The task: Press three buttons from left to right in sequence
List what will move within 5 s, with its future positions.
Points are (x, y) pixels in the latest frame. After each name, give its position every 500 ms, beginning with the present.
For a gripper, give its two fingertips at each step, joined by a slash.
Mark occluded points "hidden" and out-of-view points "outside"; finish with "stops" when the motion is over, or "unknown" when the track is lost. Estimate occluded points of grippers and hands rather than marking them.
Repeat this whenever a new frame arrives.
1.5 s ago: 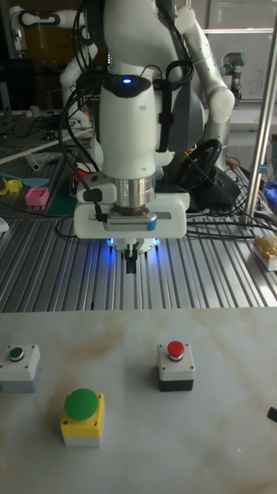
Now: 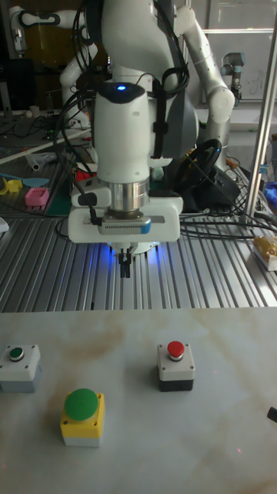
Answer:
robot gripper: (123, 277)/(128, 277) (113, 281)/(118, 281) (103, 285)/(108, 285) (94, 290)/(99, 289) (89, 295)/(94, 294) (85, 300)/(90, 299) (79, 303)/(90, 302) (73, 303)/(96, 302) (66, 304)/(102, 302) (57, 307)/(104, 304) (43, 319)/(90, 315)

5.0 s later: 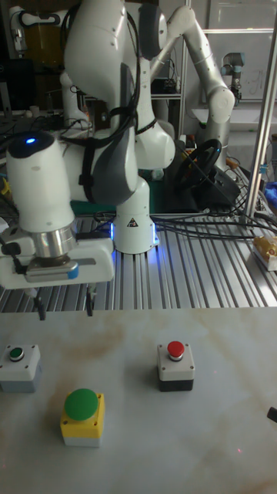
robot gripper: (43, 319)/(90, 315) (36, 325)/(83, 321) (29, 331)/(76, 328) (24, 336)/(70, 333) (24, 338)/(70, 336) (25, 339)/(70, 338) (26, 341)/(71, 340) (28, 343)/(72, 341) (29, 343)/(73, 340) (28, 341)/(71, 342) (27, 339)/(70, 344)

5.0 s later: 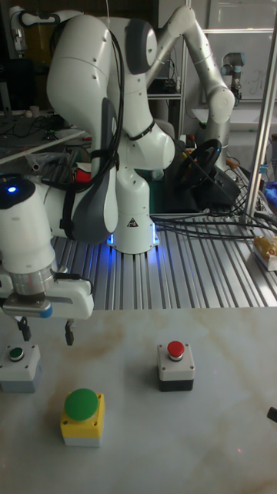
robot gripper: (27, 339)/(70, 344) (23, 343)/(67, 345) (19, 348)/(65, 346) (16, 351)/(62, 347) (16, 350)/(62, 347) (17, 350)/(62, 347) (16, 350)/(61, 347) (16, 351)/(61, 348) (16, 351)/(61, 349) stops

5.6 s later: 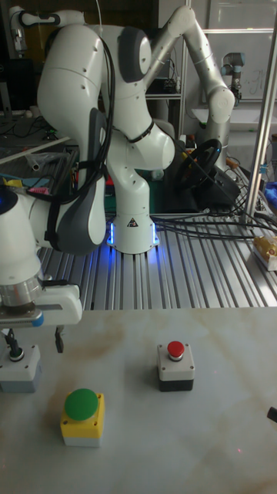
robot gripper: (16, 354)/(61, 351) (16, 354)/(60, 352) (16, 355)/(60, 354) (16, 356)/(60, 356) (21, 352)/(59, 352) (26, 349)/(58, 348) (31, 345)/(57, 345) (36, 342)/(56, 341) (41, 338)/(55, 338) (46, 334)/(54, 334) (59, 335)/(64, 335)

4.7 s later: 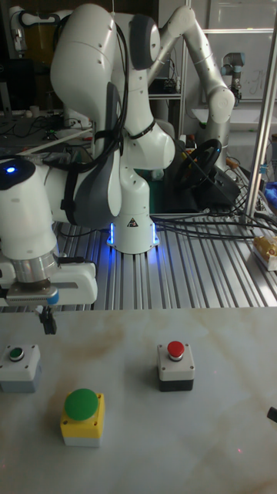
robot gripper: (48, 333)/(53, 333) (66, 337)/(71, 337) (84, 341)/(89, 341) (80, 343)/(85, 343) (77, 348)/(82, 348) (75, 350)/(80, 351) (77, 350)/(82, 351) (79, 350)/(84, 351) stops

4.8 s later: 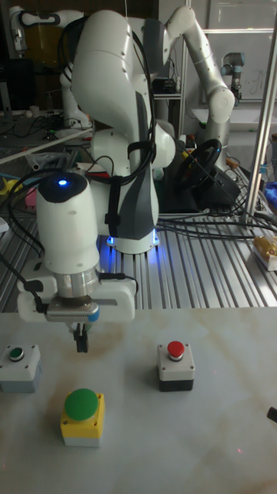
robot gripper: (80, 351)/(85, 351) (80, 351)/(85, 351) (81, 351)/(86, 352) (84, 356)/(89, 356) (86, 360)/(91, 360) (86, 364)/(91, 364) (86, 367)/(91, 367) (85, 369)/(90, 369) (84, 371)/(89, 371) (82, 373)/(88, 373) (81, 374)/(87, 374)

